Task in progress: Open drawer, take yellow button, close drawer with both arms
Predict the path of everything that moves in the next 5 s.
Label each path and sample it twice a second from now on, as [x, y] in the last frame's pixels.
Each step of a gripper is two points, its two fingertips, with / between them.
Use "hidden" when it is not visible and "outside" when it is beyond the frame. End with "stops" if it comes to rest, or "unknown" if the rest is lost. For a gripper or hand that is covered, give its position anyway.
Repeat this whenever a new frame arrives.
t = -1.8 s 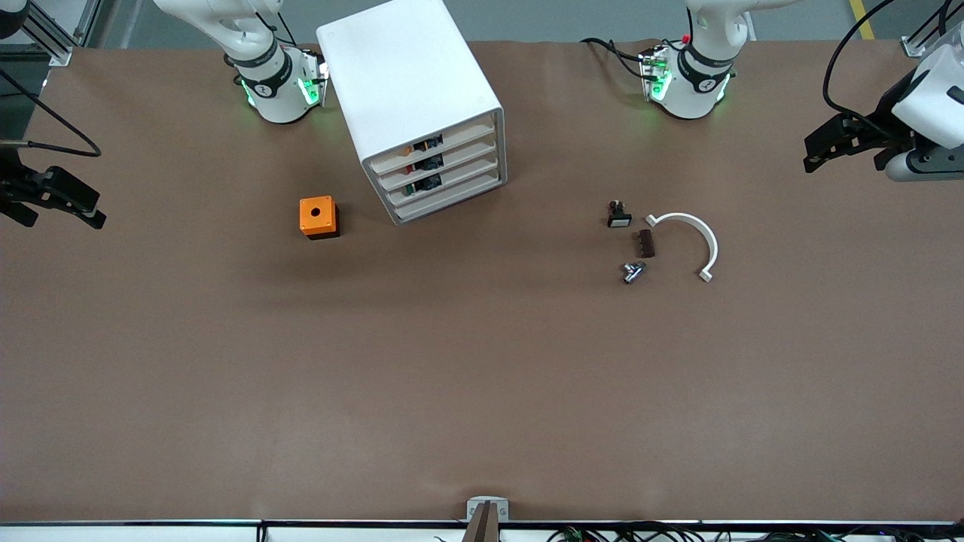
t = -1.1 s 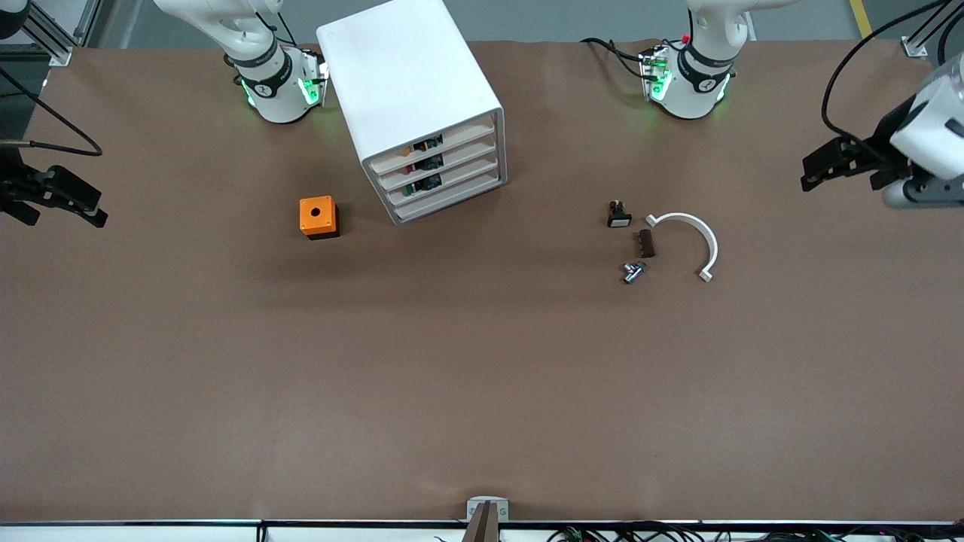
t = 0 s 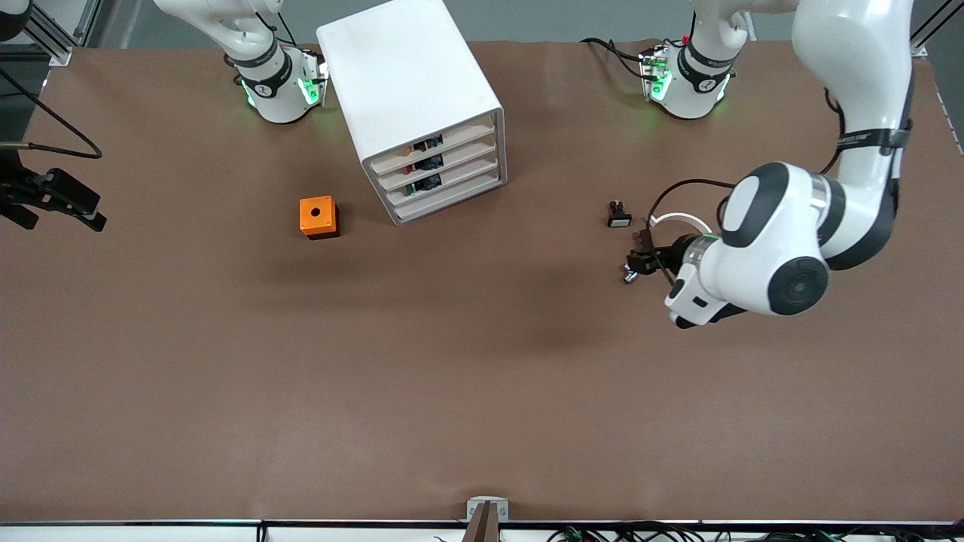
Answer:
white cabinet drawer: [414, 105] [414, 105] [414, 105] [414, 105] [414, 105] [414, 105] [414, 105] [414, 105] [424, 123] [444, 163] [449, 175]
yellow push button with black body: [422, 146] [422, 146] [422, 146] [422, 146] [422, 146] [422, 146] [422, 146] [422, 146] [431, 159] [451, 195] [456, 208]
robot's left gripper: [633, 255]/[677, 242] [570, 264]/[604, 236] [546, 267]/[565, 227] [510, 237]/[513, 195] [490, 199]/[483, 163] [472, 175]/[464, 149] [467, 159]/[461, 138] [459, 147]/[455, 133] [460, 148]/[458, 143] [492, 202]/[491, 197] [503, 225]/[500, 202]
robot's right gripper: [37, 224]/[101, 225] [40, 222]/[103, 224] [34, 222]/[96, 225] [27, 220]/[89, 224] [42, 219]/[103, 221] [43, 219]/[105, 221] [45, 219]/[106, 221] [46, 219]/[108, 220] [47, 219]/[108, 220] [49, 218]/[110, 219] [113, 211]/[166, 225]

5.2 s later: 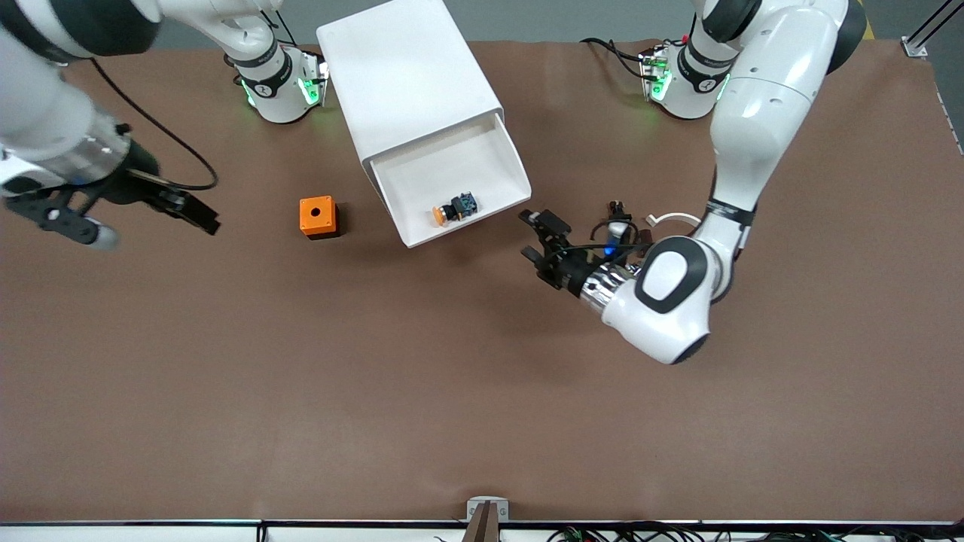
yellow push button with black body: [456, 208] [456, 208] [456, 208] [456, 208] [454, 207] [450, 205] [373, 254] [258, 309] [219, 343] [217, 355] [217, 357]
robot's left gripper: [524, 247]/[521, 214] [604, 265]/[607, 220] [667, 243]/[690, 197] [702, 233]/[743, 193] [718, 237]/[772, 216] [729, 250]/[786, 243] [701, 258]/[756, 256] [616, 237]/[667, 244] [546, 231]/[593, 230] [508, 231]/[552, 227] [488, 224]/[529, 211]
robot's right gripper: [165, 207]/[213, 228] [325, 190]/[358, 226] [418, 189]/[442, 227] [442, 187]/[465, 222] [451, 196]/[466, 216] [456, 193]/[468, 207] [370, 242]/[389, 252] [246, 304]/[267, 308] [208, 339]/[228, 339] [211, 352]/[229, 351] [209, 353]/[226, 351]

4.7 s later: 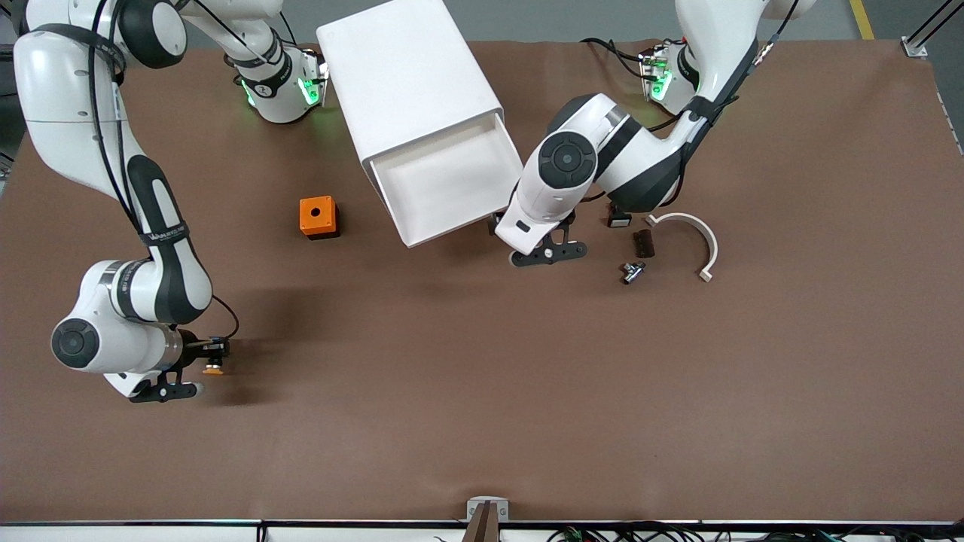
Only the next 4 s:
white cabinet drawer: [449, 175] [437, 150] [425, 126] [414, 105] stops
robot's left gripper: [503, 233]/[547, 226] [477, 213]/[517, 200] [450, 177]/[491, 168] [445, 160]/[486, 150] [485, 204]/[527, 186] [587, 247]/[636, 225] [736, 253]/[792, 237] [795, 233]/[857, 222] [797, 190]/[859, 182]
robot's right gripper: [207, 352]/[224, 350] [207, 353]/[228, 351] [178, 362]/[220, 357] [108, 342]/[162, 336] [60, 290]/[122, 288] [52, 231]/[116, 236] [64, 213]/[127, 221] [68, 206]/[129, 215] [66, 203]/[127, 212]

